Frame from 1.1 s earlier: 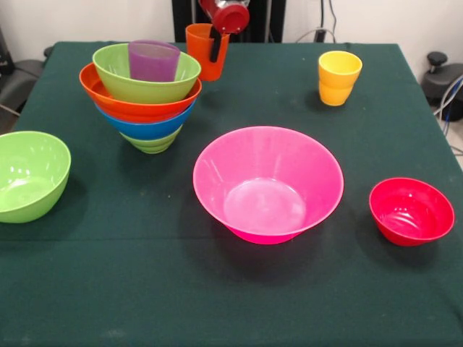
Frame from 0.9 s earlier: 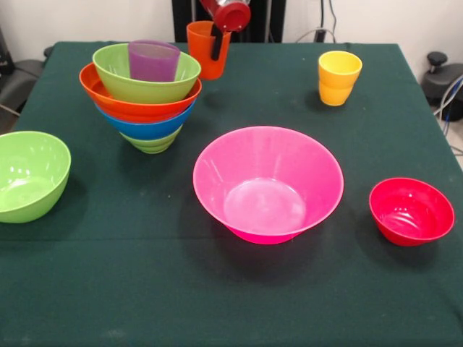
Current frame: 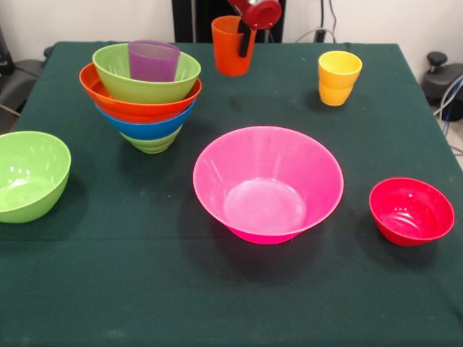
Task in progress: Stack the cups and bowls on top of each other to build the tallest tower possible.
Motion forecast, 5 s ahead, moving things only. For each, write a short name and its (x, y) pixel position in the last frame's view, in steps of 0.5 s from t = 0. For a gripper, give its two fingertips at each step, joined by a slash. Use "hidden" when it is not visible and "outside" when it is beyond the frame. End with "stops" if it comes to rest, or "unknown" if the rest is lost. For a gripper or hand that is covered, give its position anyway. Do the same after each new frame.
orange cup: (234, 45) (249, 37) (271, 26) (285, 24) (302, 29) (318, 35) (328, 34) (333, 32) (336, 35) (347, 37) (360, 35)
robot gripper: (242, 56)/(238, 51) (258, 48)/(254, 42) (282, 36)/(278, 30) (297, 34)/(292, 28) (313, 38)/(308, 33) (331, 45)/(324, 39) (341, 44)/(335, 38) (345, 42)/(339, 36) (347, 46)/(340, 40) (360, 48)/(353, 42) (373, 45)/(365, 39)

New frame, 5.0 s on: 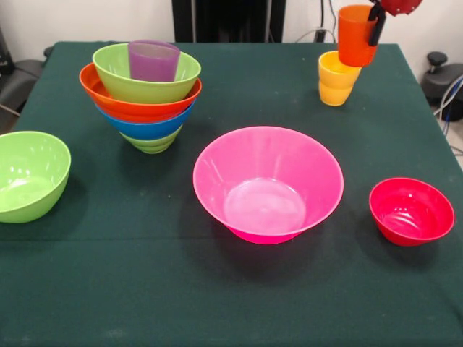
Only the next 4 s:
orange cup: (360, 35) (341, 46) (331, 53) (332, 53) (334, 48) (334, 39) (333, 36) (338, 37) (347, 35)
robot gripper: (373, 45)/(365, 39) (353, 56)/(347, 50) (341, 63)/(336, 57) (342, 63)/(336, 57) (344, 58)/(339, 52) (344, 49)/(338, 43) (343, 46)/(338, 40) (348, 46)/(342, 40) (358, 45)/(352, 39)

